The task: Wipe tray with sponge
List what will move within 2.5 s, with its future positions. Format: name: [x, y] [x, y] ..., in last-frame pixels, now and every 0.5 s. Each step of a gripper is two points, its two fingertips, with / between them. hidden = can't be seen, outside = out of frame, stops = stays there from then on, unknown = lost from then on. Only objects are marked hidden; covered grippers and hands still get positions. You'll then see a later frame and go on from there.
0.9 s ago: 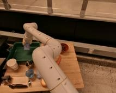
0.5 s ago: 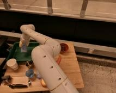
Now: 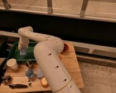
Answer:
blue sponge: [23, 51] [28, 46] [27, 48] [27, 50] [29, 48] [28, 47]
robot gripper: [19, 50]/[26, 49] [25, 46]/[31, 45] [24, 47]/[31, 46] [23, 49]/[30, 48] [26, 47]/[32, 46] [25, 46]/[32, 45]

